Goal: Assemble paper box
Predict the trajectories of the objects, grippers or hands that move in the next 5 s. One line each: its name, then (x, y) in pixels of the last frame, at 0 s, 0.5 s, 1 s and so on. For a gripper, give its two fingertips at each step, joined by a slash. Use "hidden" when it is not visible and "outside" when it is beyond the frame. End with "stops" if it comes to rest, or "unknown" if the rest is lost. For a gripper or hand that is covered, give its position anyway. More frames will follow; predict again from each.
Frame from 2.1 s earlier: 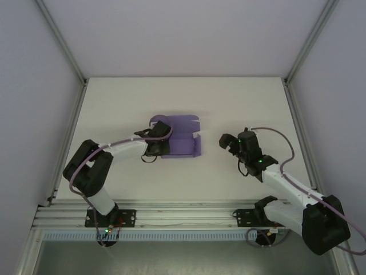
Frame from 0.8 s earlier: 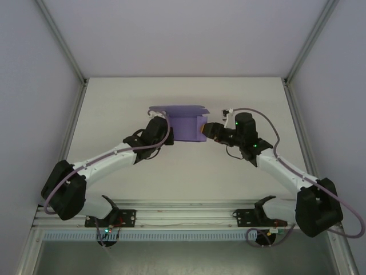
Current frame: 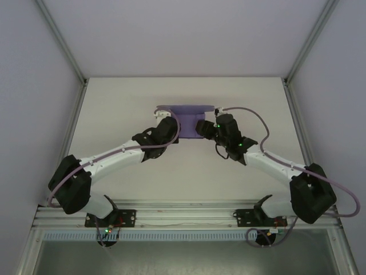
purple paper box: (187, 121) (187, 120) (184, 120) (183, 121) (186, 124) (190, 123) (198, 117) (199, 118) (201, 119) (202, 118) (206, 117)
robot's left gripper: (172, 129)/(173, 129) (173, 130)/(174, 130) (173, 129)/(174, 129) (173, 131)/(174, 131) (175, 133)/(175, 133) (175, 133)/(175, 133) (180, 127)/(181, 127) (182, 128)/(183, 128) (184, 129)/(185, 129) stops
robot's right gripper: (195, 125)/(204, 124) (197, 124)/(204, 124) (201, 120)/(203, 120) (200, 121)/(202, 121) (200, 127)/(206, 127) (198, 135)/(204, 135) (208, 130)/(208, 130) (207, 130)/(217, 130) (208, 127)/(220, 128) (209, 130)/(216, 130) (213, 127)/(213, 127)

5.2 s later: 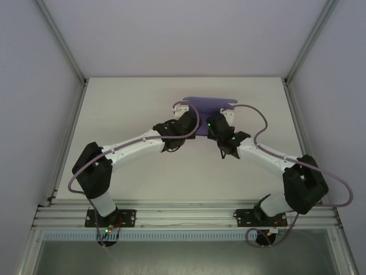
robot's right gripper: (215, 126)/(215, 126) (209, 128)/(221, 127) (214, 126)/(226, 126) (212, 128)/(219, 128) (216, 127)/(217, 127) (223, 128)/(224, 128) (219, 126)/(224, 126) (216, 119)/(231, 120) (212, 129)/(223, 130) (216, 126)/(216, 126) (222, 125)/(223, 125)

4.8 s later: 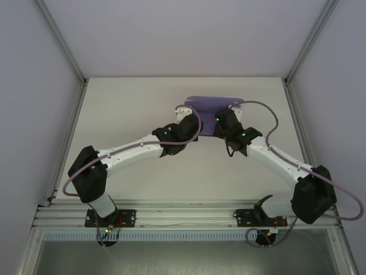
purple paper box: (212, 116) (216, 115) (213, 115) (206, 116) (203, 118) (198, 130) (196, 136) stops
robot's left gripper: (189, 126)/(190, 126) (192, 125)/(193, 125) (192, 124)/(193, 124) (186, 126)/(186, 126) (185, 128)/(186, 128) (182, 144)/(183, 144) (171, 141)/(190, 143) (168, 129)/(183, 142) (163, 113)/(172, 129) (174, 118)/(177, 126) (177, 122)/(177, 122)
robot's right gripper: (220, 126)/(221, 126) (223, 125)/(224, 125) (221, 124)/(222, 124) (211, 124)/(227, 122) (220, 119)/(241, 121) (228, 130)/(250, 133) (224, 134)/(246, 133) (212, 129)/(227, 115) (212, 131)/(219, 117) (214, 127)/(215, 123) (213, 123)/(213, 123)

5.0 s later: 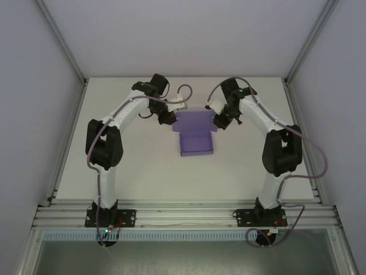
purple paper box: (196, 133) (200, 118) (202, 121) (202, 127) (204, 132) stops
robot's left gripper: (177, 122)/(177, 122) (185, 106)/(185, 106) (189, 111)/(190, 111) (191, 121)/(192, 120) (193, 127)/(193, 127) (193, 133)/(193, 133) (179, 136)/(191, 135) (174, 109)/(191, 105) (184, 124)/(196, 120) (187, 129)/(197, 126) (189, 131)/(197, 129)
robot's right gripper: (213, 123)/(213, 123) (214, 116)/(214, 116) (212, 116)/(212, 116) (214, 123)/(215, 123) (218, 128)/(218, 128) (219, 133)/(219, 133) (222, 133)/(222, 133) (220, 132)/(220, 132) (217, 131)/(217, 131) (212, 142)/(225, 140) (219, 139)/(238, 140)

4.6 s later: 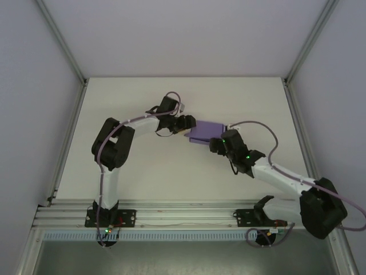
purple paper box: (206, 133) (205, 131) (204, 130) (202, 126) (200, 124) (201, 123) (203, 122) (204, 120) (209, 118) (215, 124) (212, 125)
robot's left gripper: (188, 129)/(197, 126) (191, 131)/(197, 129) (193, 130)/(194, 129) (188, 128)/(189, 127) (188, 128)/(188, 127) (188, 128)/(189, 128) (187, 128)/(188, 128) (189, 125)/(190, 125) (172, 117)/(187, 119) (187, 117)/(196, 138) (204, 124)/(207, 146)
robot's right gripper: (211, 142)/(227, 140) (221, 136)/(240, 140) (221, 132)/(237, 140) (212, 117)/(222, 125) (206, 114)/(215, 120) (205, 116)/(214, 120) (204, 112)/(214, 117) (203, 120)/(210, 123) (212, 117)/(217, 120) (218, 121)/(222, 126) (212, 121)/(215, 128)

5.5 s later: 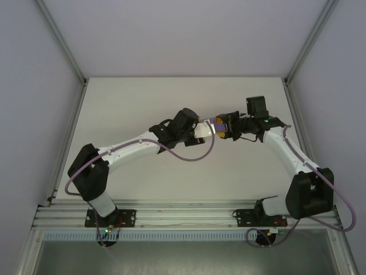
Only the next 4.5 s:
purple paper box: (209, 127) (207, 129) (198, 139) (198, 147) stops
robot's left gripper: (202, 123)/(205, 137) (200, 126)/(202, 135) (194, 137)/(194, 145) (195, 144)/(195, 151) stops
robot's right gripper: (212, 122)/(214, 129) (214, 116)/(220, 134) (225, 124)/(243, 120) (218, 139)/(228, 129) (215, 138)/(220, 133) (214, 137)/(214, 137) (213, 135)/(213, 135) (215, 137)/(215, 137) stops

